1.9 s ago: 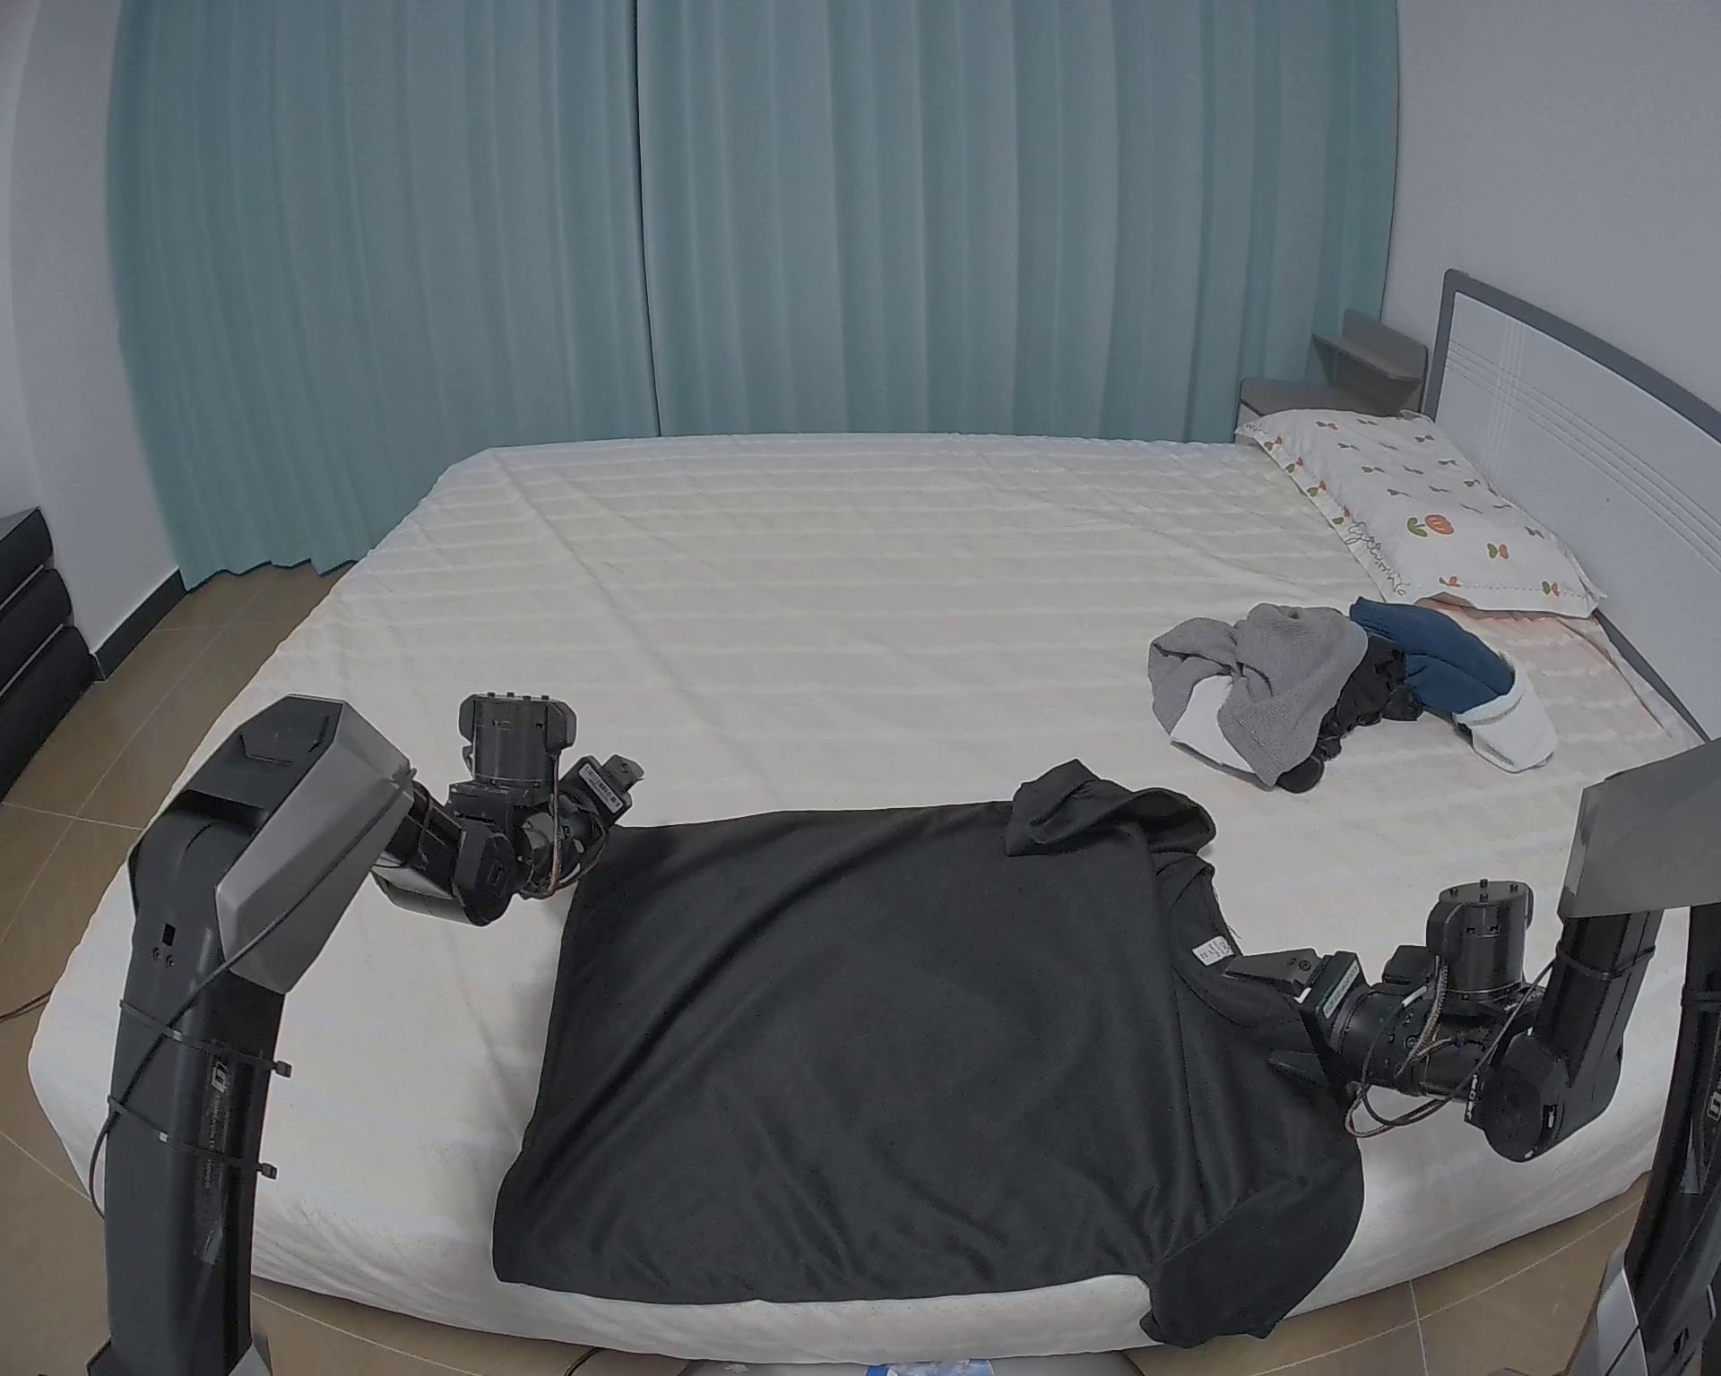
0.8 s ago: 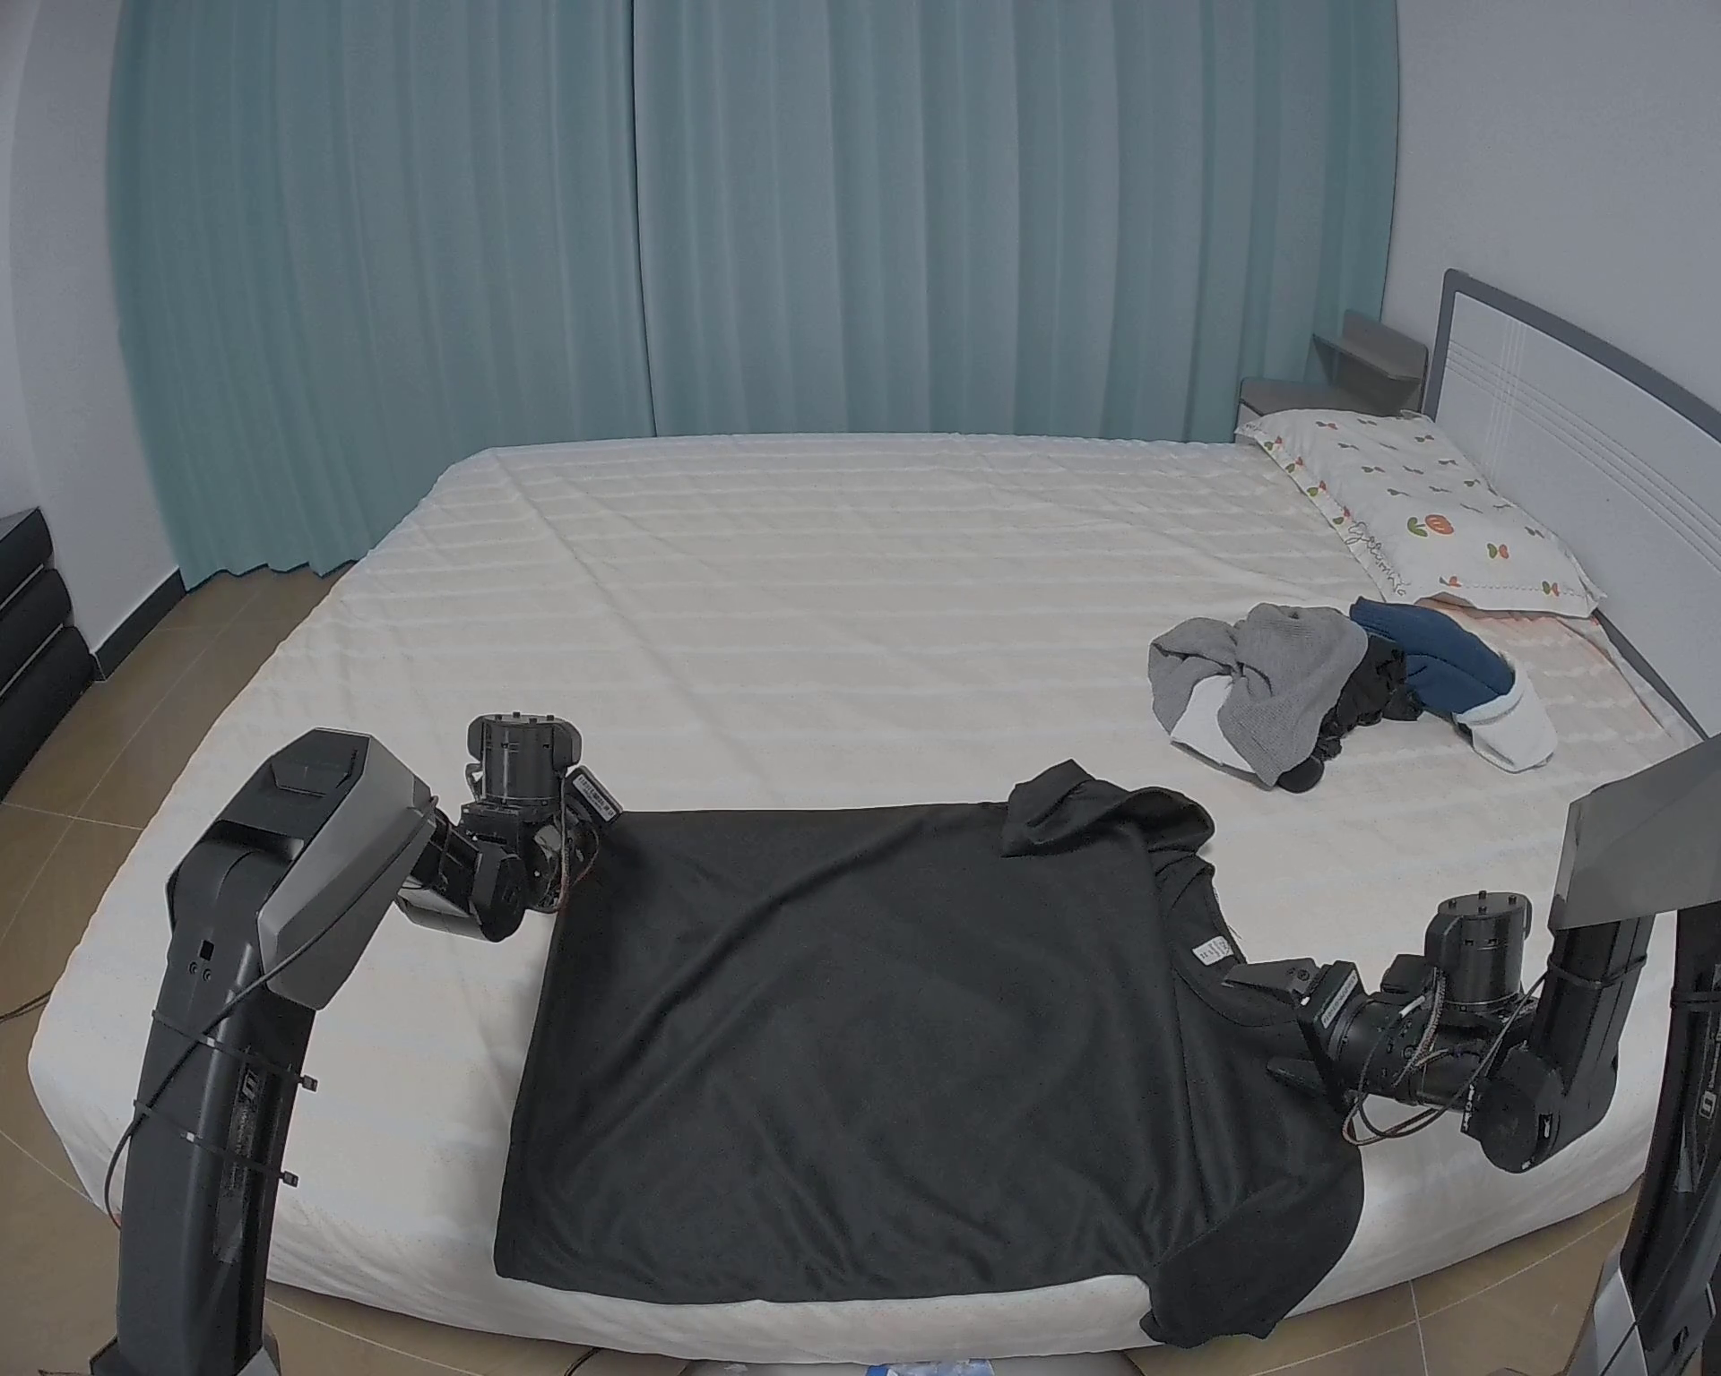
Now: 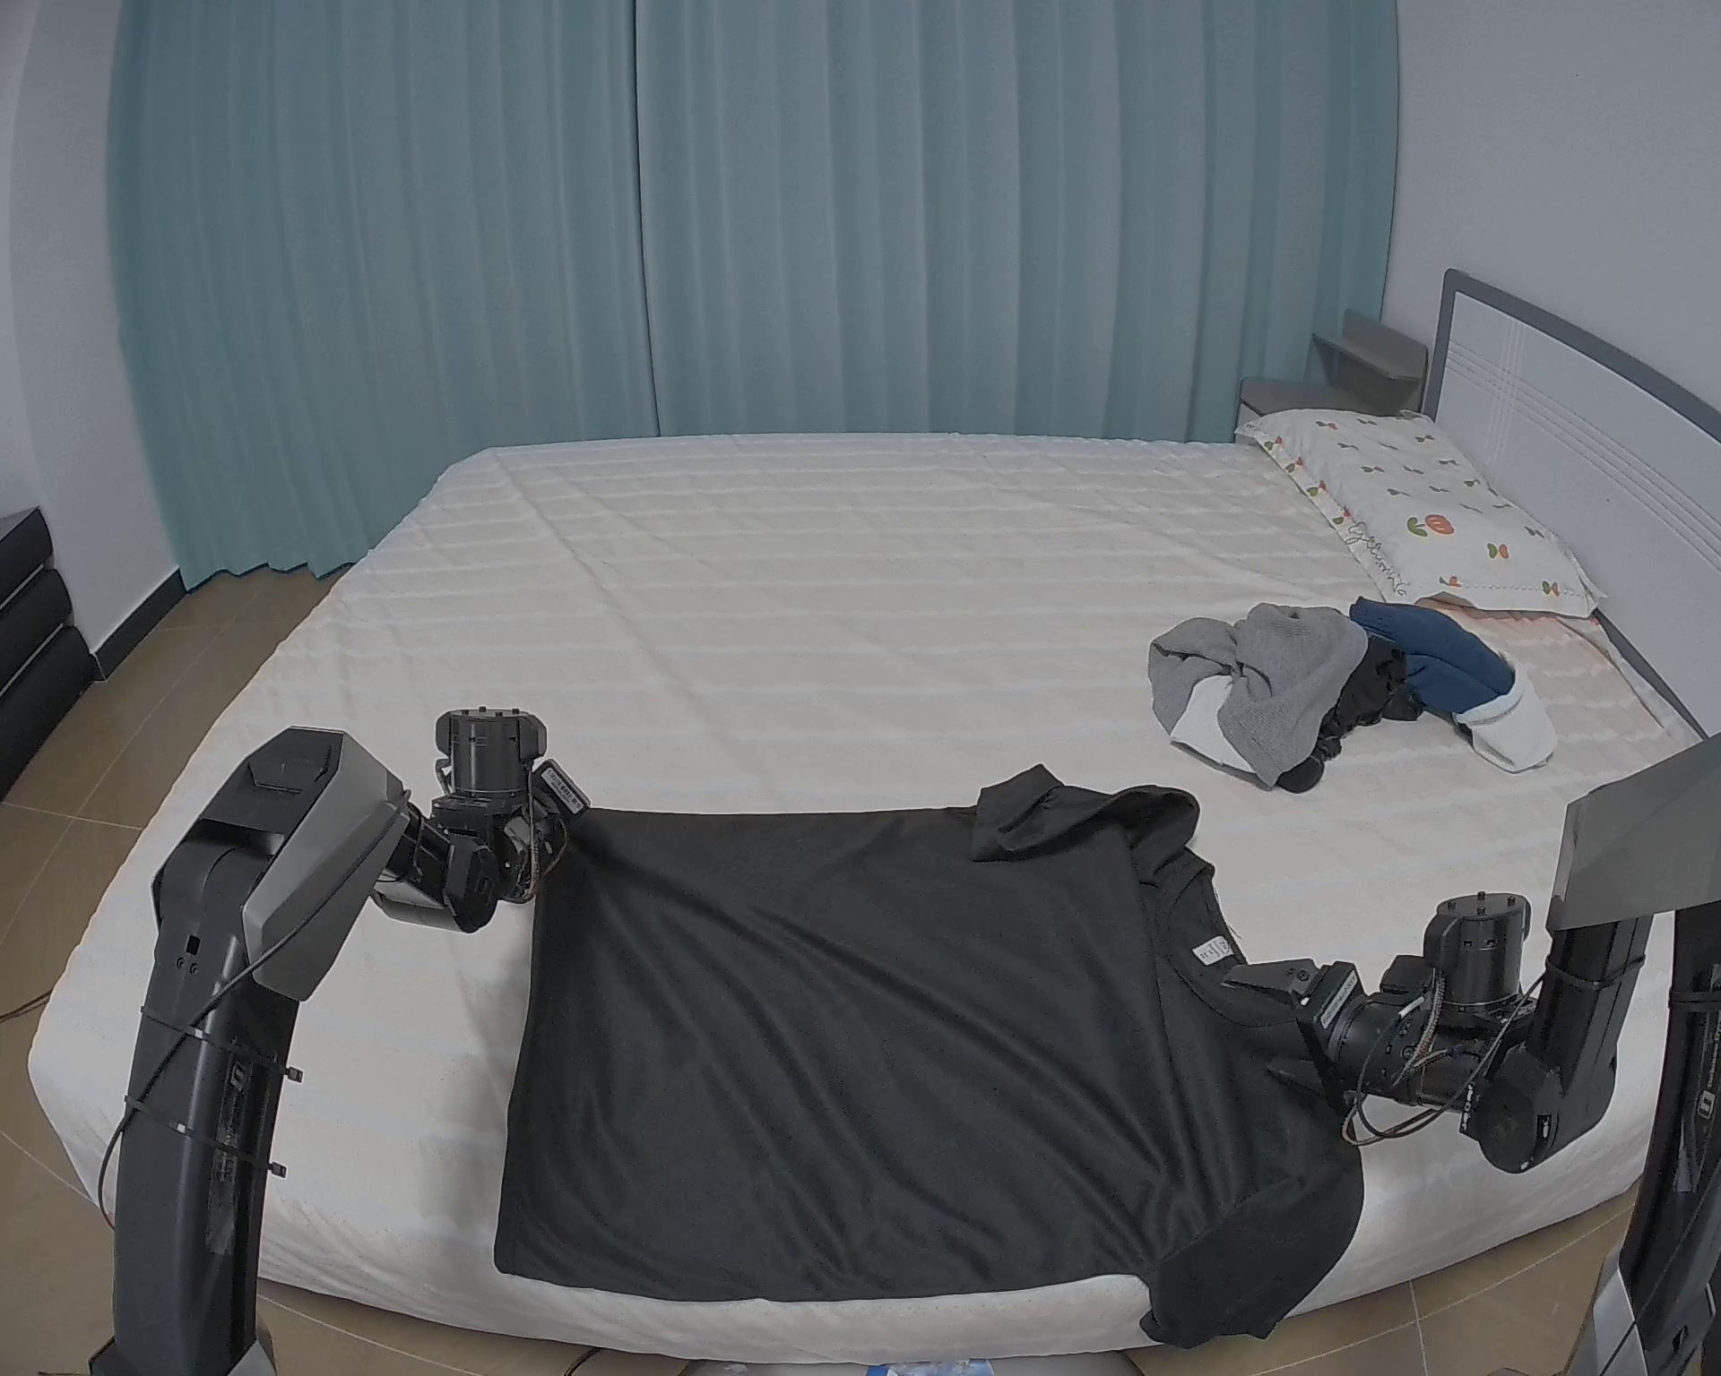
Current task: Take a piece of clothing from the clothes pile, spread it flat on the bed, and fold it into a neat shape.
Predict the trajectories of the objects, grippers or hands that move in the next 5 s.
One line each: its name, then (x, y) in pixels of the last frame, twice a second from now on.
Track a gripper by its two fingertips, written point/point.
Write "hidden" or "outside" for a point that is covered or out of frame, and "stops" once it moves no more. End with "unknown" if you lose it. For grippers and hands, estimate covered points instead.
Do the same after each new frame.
robot's left gripper: (535, 814)/(550, 800) (504, 857)/(565, 776) (497, 860)/(554, 775) (499, 868)/(557, 783) (501, 873)/(560, 788) (503, 876)/(561, 792) (503, 877)/(561, 793) (511, 875)/(572, 793) (536, 858)/(603, 785) (554, 841)/(581, 814) (528, 787)/(532, 782)
robot's right gripper: (1234, 967)/(1274, 1051) (1236, 906)/(1277, 992) (1183, 794)/(1249, 867) (1100, 764)/(1182, 818) (1096, 749)/(1121, 768) (1161, 721)/(1164, 725) (1152, 710)/(1212, 766) (1182, 739)/(1245, 800) (1226, 755)/(1270, 833) (1264, 759)/(1290, 846) (1264, 769)/(1290, 855)

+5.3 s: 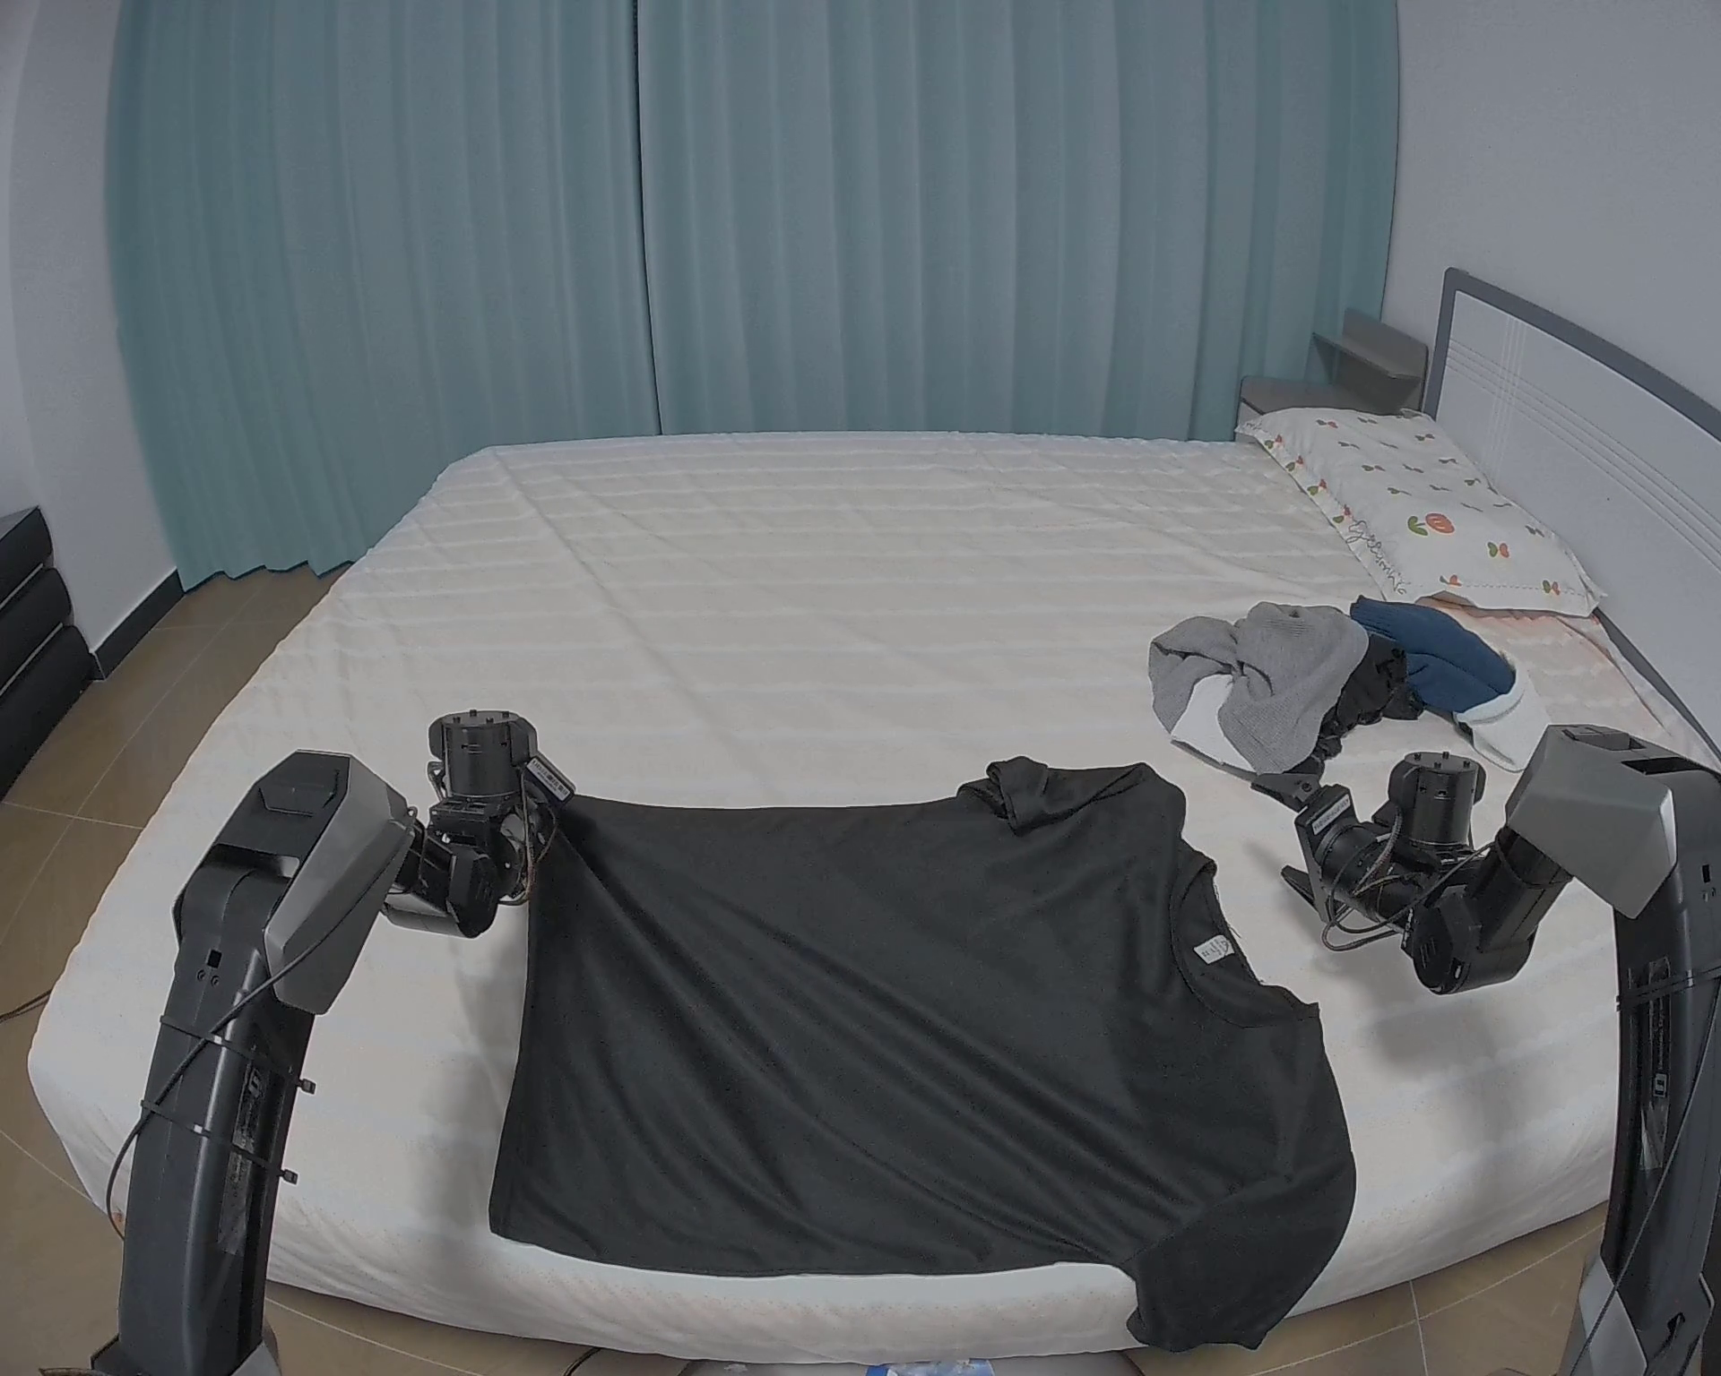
black T-shirt: (909, 1037) (909, 1040) (914, 1007) (918, 973) (922, 946) (919, 947) (915, 948) (905, 954) (893, 963) stops
robot's left gripper: (523, 793)/(527, 789) (496, 842)/(560, 772) (495, 873)/(561, 791) (513, 1020)/(586, 936) (513, 1107)/(596, 1032) (513, 1121)/(601, 1055) (536, 1117)/(542, 1114) (494, 1148)/(500, 1146) (465, 1180)/(471, 1179) (464, 1181)/(471, 1180) (468, 1164)/(475, 1163)
robot's right gripper: (1263, 774)/(1289, 860) (1268, 773)/(1294, 859) (1300, 810)/(1326, 903) (1318, 852)/(1342, 947) (1317, 879)/(1339, 976) (1318, 886)/(1339, 982) (1317, 896)/(1343, 988) (1310, 950)/(1355, 1022) (1281, 1007)/(1339, 1064) (1263, 1004)/(1299, 1037) (1277, 958)/(1280, 961)

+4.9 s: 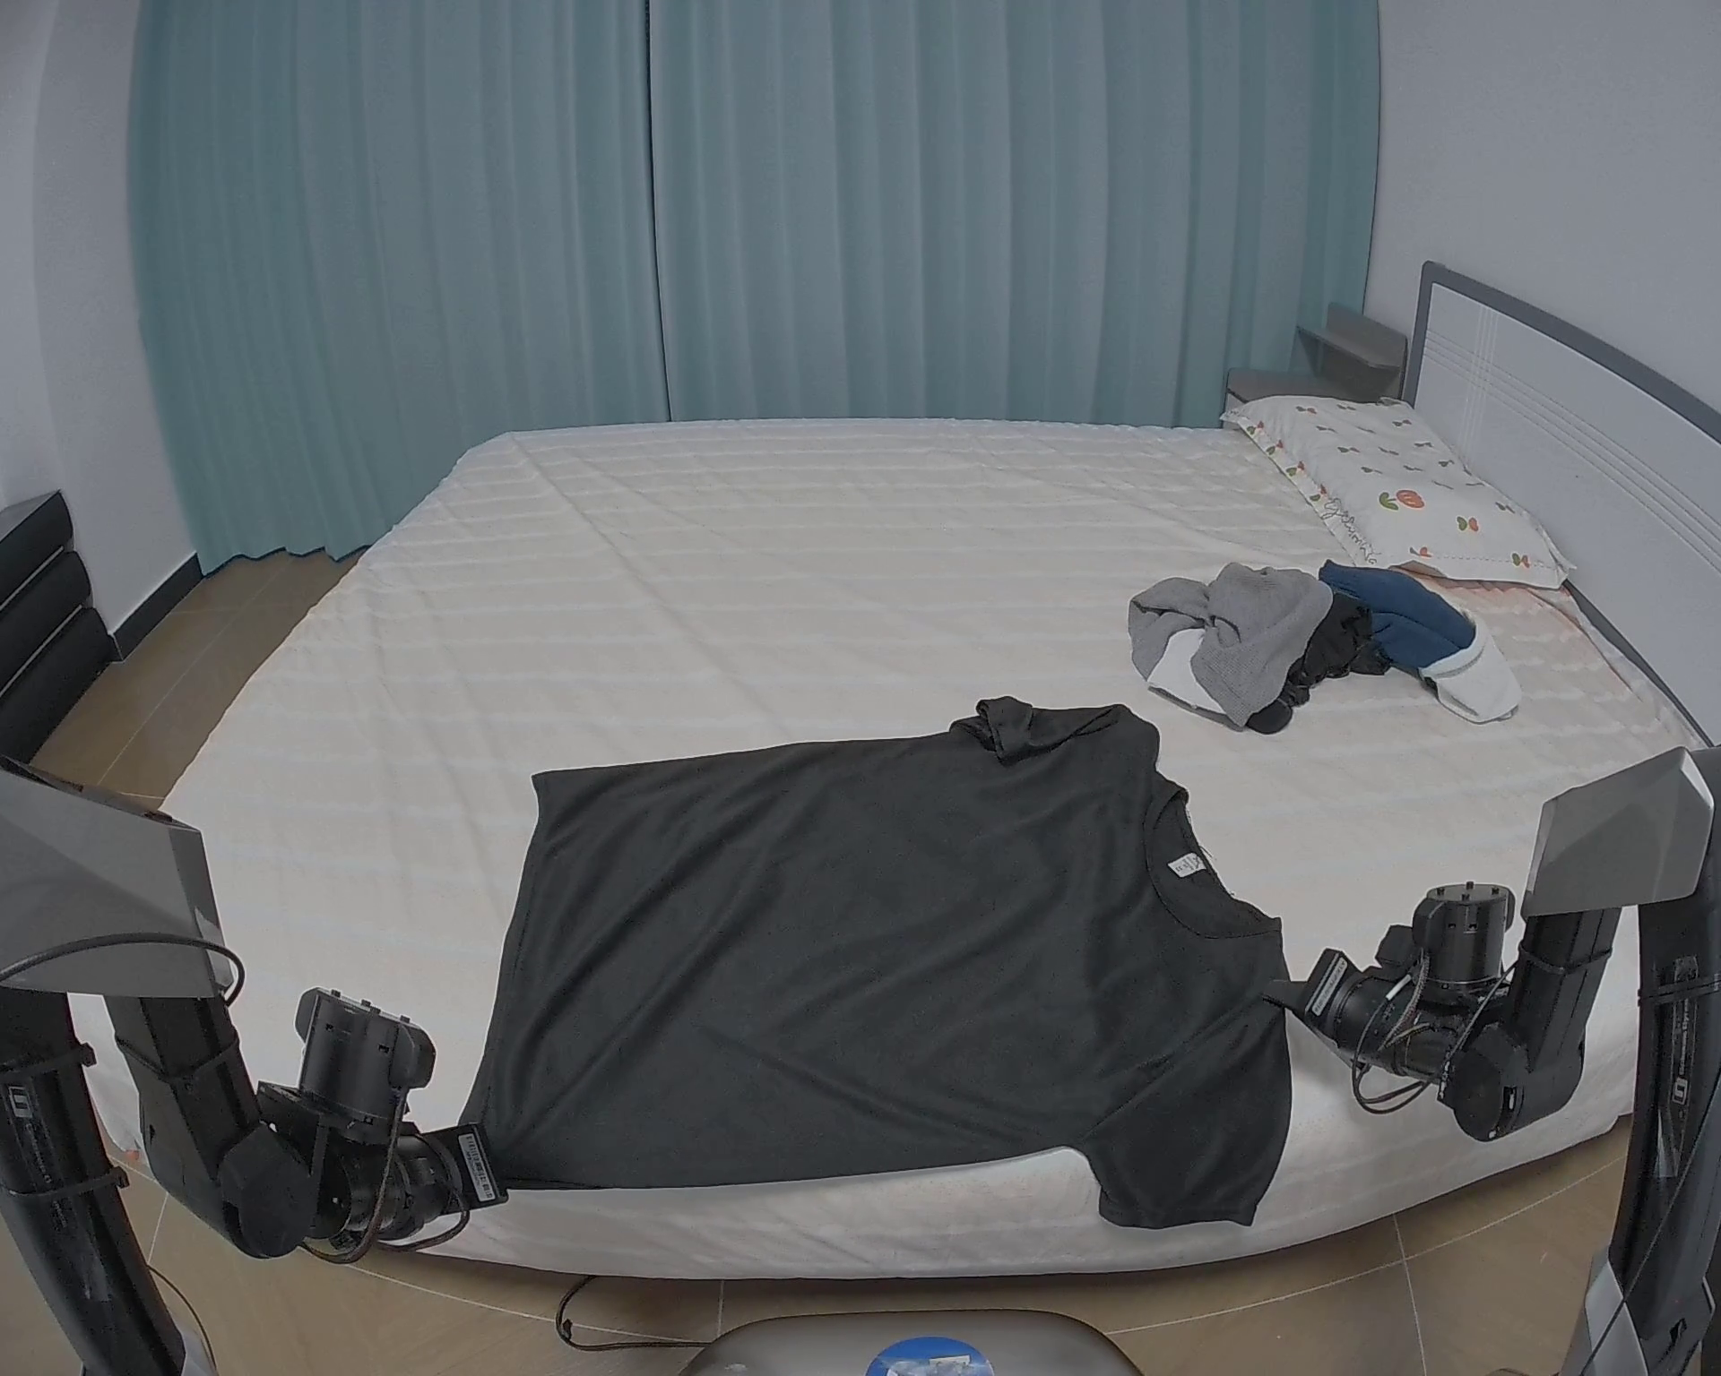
black T-shirt: (890, 959) (889, 956) (888, 952) (887, 949) (887, 949) (895, 957) (895, 972) (896, 995) (898, 1024) (901, 1040) (897, 1014)
robot's left gripper: (467, 1172)/(474, 1170) (472, 1155)/(478, 1153) (472, 1155)/(478, 1153) (472, 1156)/(478, 1154) (472, 1157)/(478, 1155) (469, 1159)/(476, 1157) (456, 1175)/(463, 1174) (447, 1197)/(454, 1196) (439, 1222)/(446, 1222) (429, 1228)/(436, 1228) (452, 1099)/(459, 1098)
robot's right gripper: (1276, 975)/(1279, 978) (1254, 924)/(1279, 949) (1263, 969)/(1318, 1016) (1227, 1025)/(1286, 1061) (1254, 1045)/(1258, 1047) (1299, 1082)/(1302, 1084) (1321, 1121)/(1324, 1122) (1330, 1166)/(1334, 1167) (1347, 1199)/(1351, 1200) (1365, 1201)/(1369, 1201) (1362, 1065)/(1366, 1065)

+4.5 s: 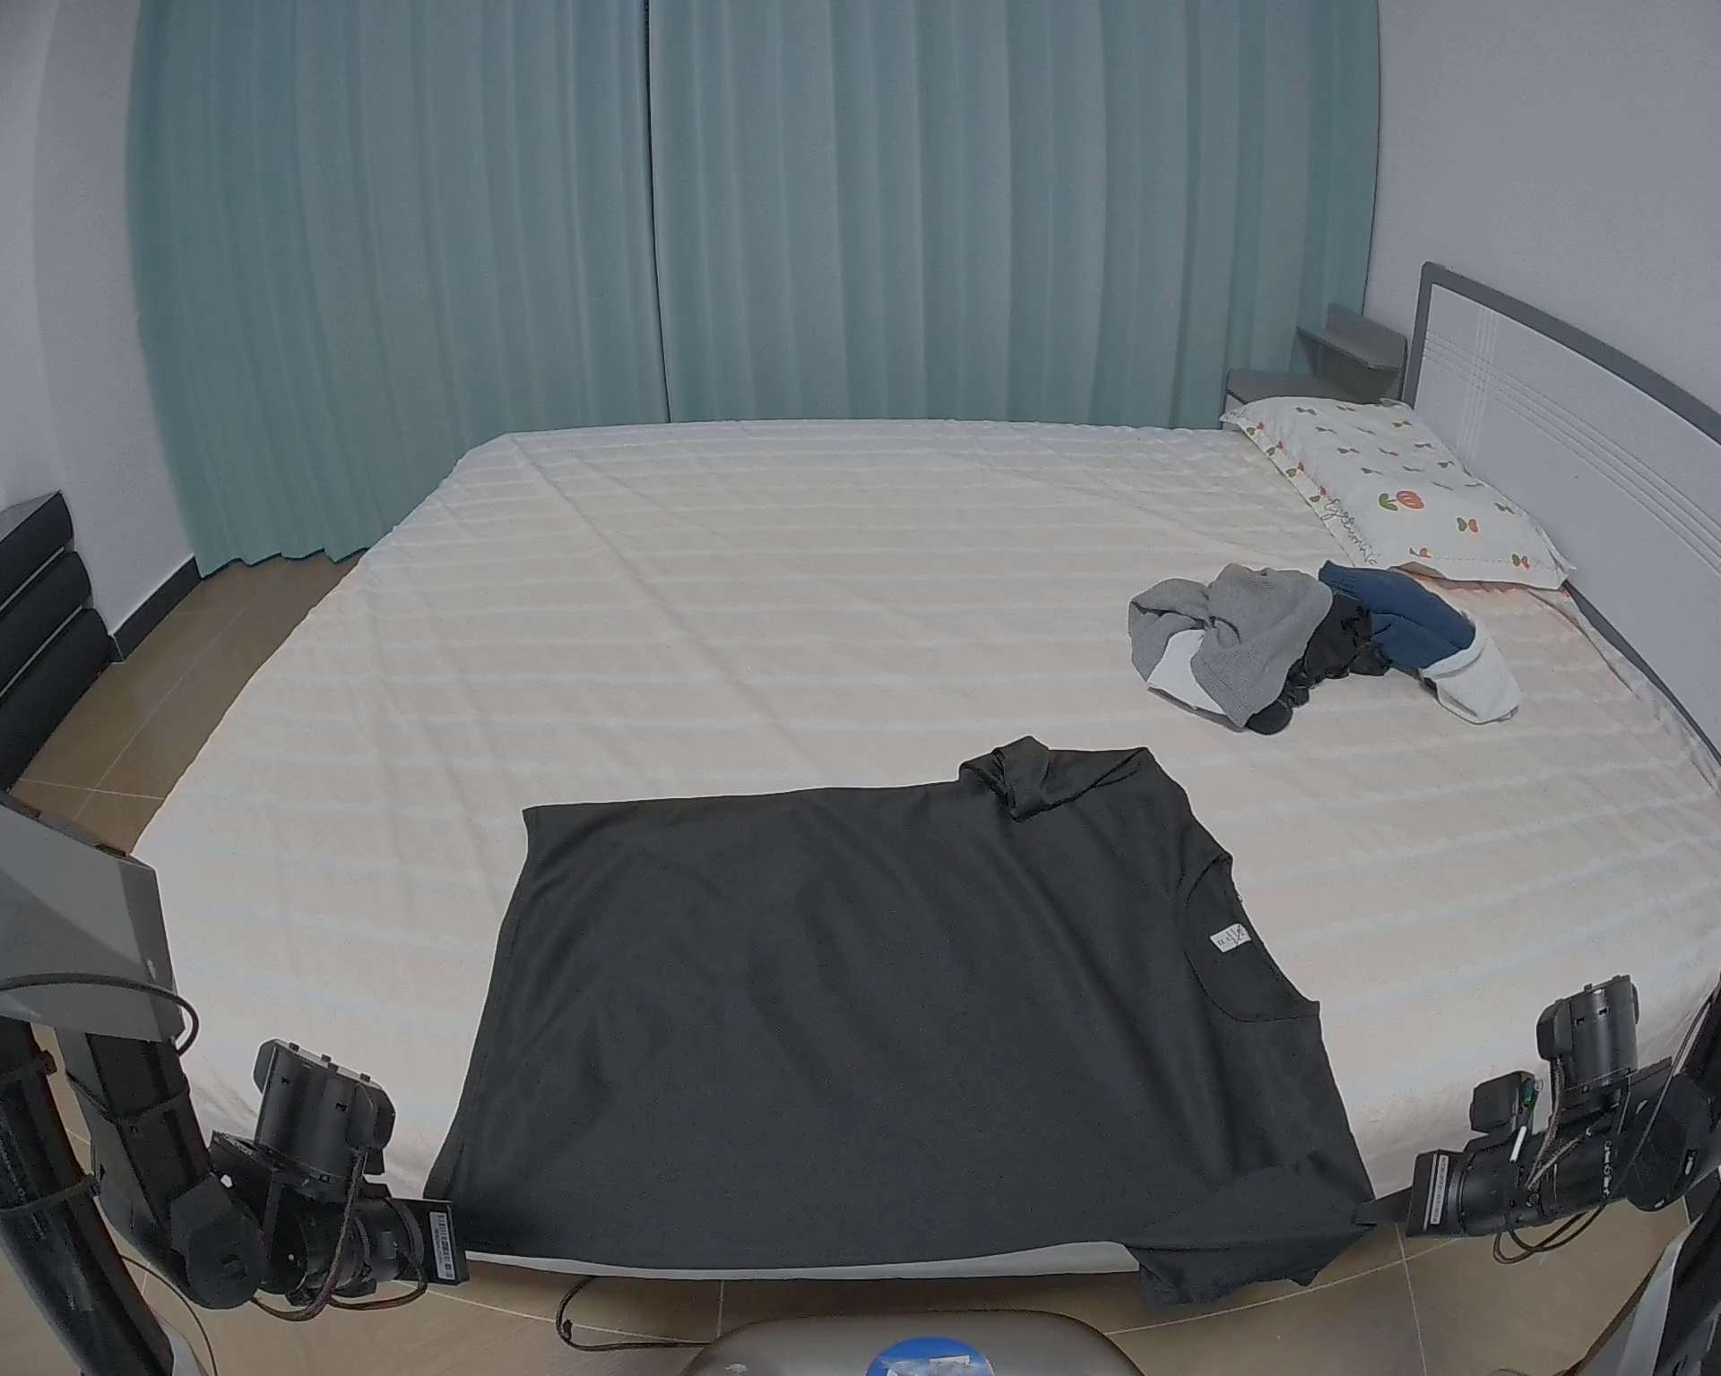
black T-shirt: (901, 1040) (897, 1014) (893, 988) (890, 968) (890, 969) (890, 964) (890, 962) (890, 962) (890, 969) (890, 1006) (890, 1055)
robot's left gripper: (429, 1228)/(436, 1228) (452, 1099)/(459, 1098) (455, 1017)/(461, 1015) (427, 1038)/(433, 1036) (442, 1018)/(448, 1016) (478, 991)/(484, 989) (489, 997)/(495, 995) (455, 1018)/(545, 980) (419, 994)/(508, 934) (436, 982)/(515, 909) (433, 989)/(510, 916)
robot's right gripper: (1365, 1201)/(1369, 1201) (1362, 1065)/(1366, 1065) (1355, 991)/(1359, 993) (1366, 1017)/(1370, 1018) (1358, 990)/(1362, 992) (1313, 951)/(1317, 953) (1272, 936)/(1276, 937) (1225, 925)/(1296, 961) (1240, 886)/(1293, 962) (1251, 880)/(1287, 970) (1251, 892)/(1286, 981)

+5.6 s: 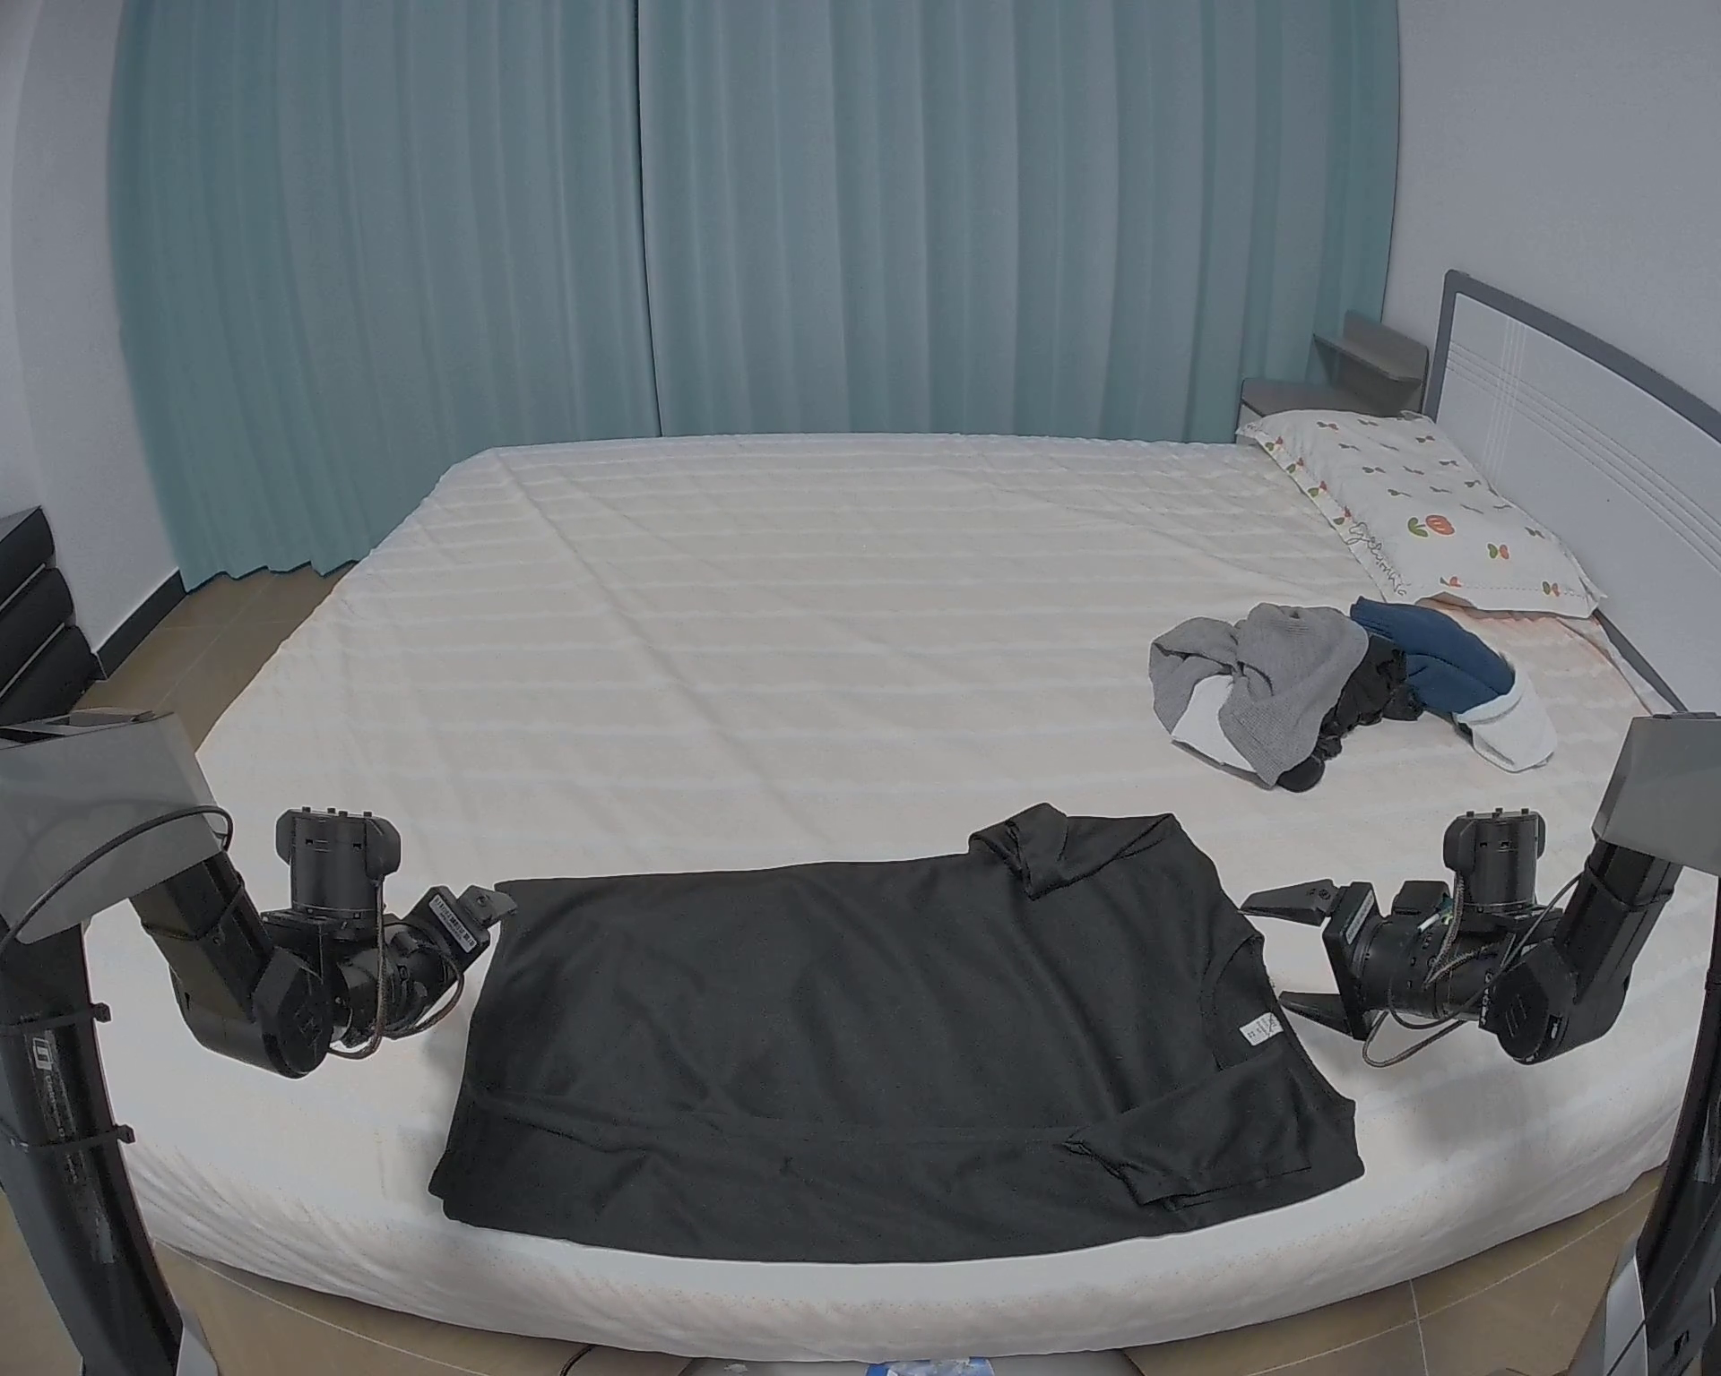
black T-shirt: (890, 1059) (925, 1062) (924, 1073) (923, 1084) (923, 1089) (926, 1083) stops
robot's left gripper: (435, 987)/(508, 909) (437, 989)/(510, 911) (445, 998)/(520, 922) (450, 1004)/(526, 929) (451, 1008)/(527, 933) (453, 1011)/(528, 937) (453, 1005)/(528, 930) (460, 980)/(531, 899) (466, 969)/(534, 888) (465, 969)/(533, 889) (461, 911)/(527, 829)
robot's right gripper: (1251, 895)/(1286, 984) (1248, 891)/(1284, 980) (1188, 845)/(1234, 931) (1095, 851)/(1158, 928) (1046, 824)/(1111, 897) (1089, 678)/(1145, 747) (1136, 727)/(1201, 781) (1152, 749)/(1218, 795) (1166, 796)/(1211, 825) (1203, 798)/(1206, 800) (1215, 789)/(1218, 791)

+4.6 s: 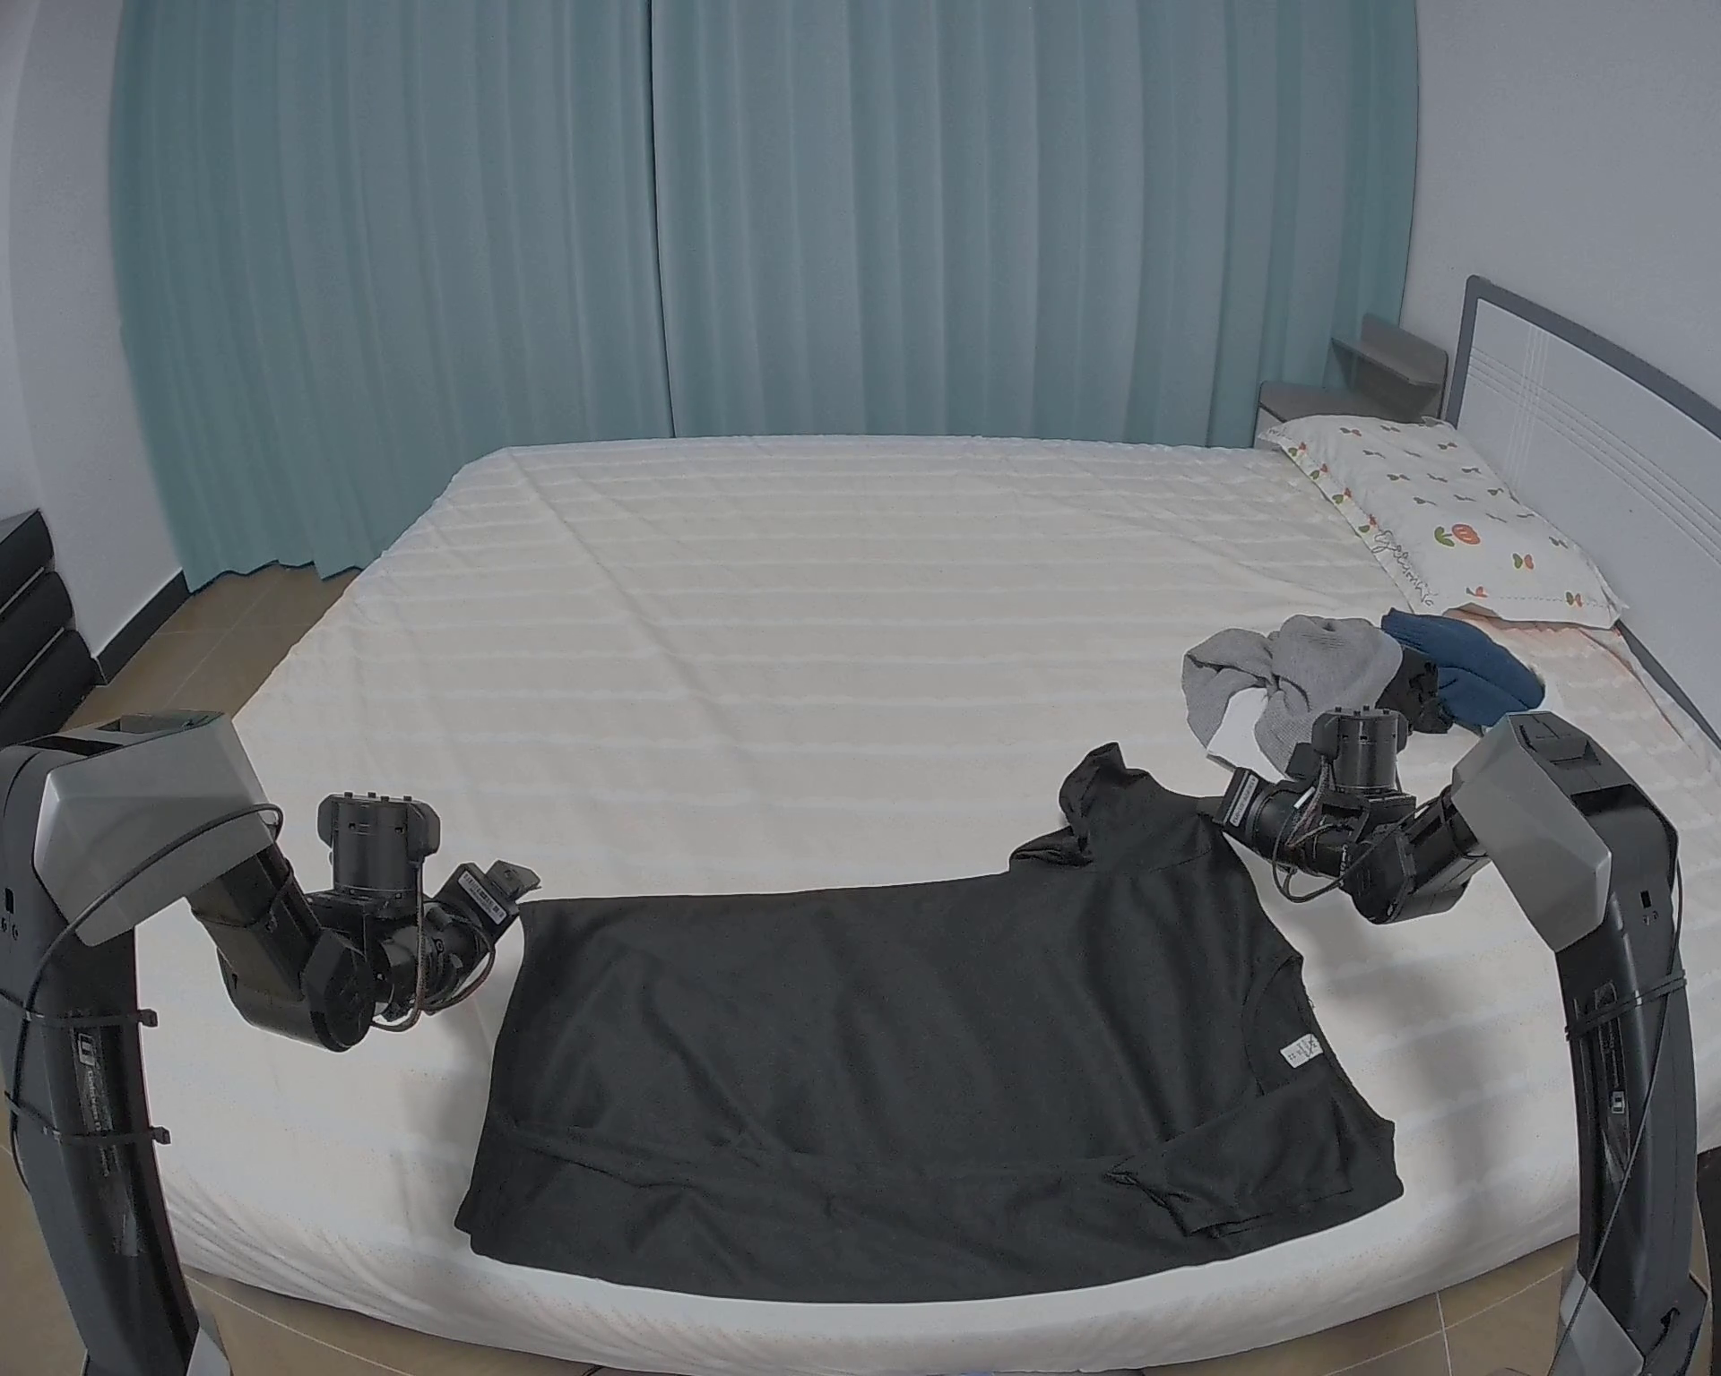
robot's left gripper: (462, 962)/(529, 881) (468, 902)/(534, 821) (505, 916)/(576, 845) (541, 894)/(545, 890) (514, 862)/(519, 858) (504, 850)/(508, 845) (496, 851)/(500, 846) (487, 846)/(491, 841) (486, 855)/(490, 850) (491, 927)/(496, 923) (482, 971)/(488, 970)
robot's right gripper: (1209, 795)/(1213, 797) (1214, 792)/(1217, 795) (1212, 803)/(1216, 805) (1213, 803)/(1217, 805) (1227, 778)/(1230, 780) (1236, 772)/(1238, 775) (1250, 805)/(1253, 808) (1270, 789)/(1273, 792) (1277, 801)/(1280, 804) (1285, 877)/(1288, 878) (1313, 932)/(1316, 933)

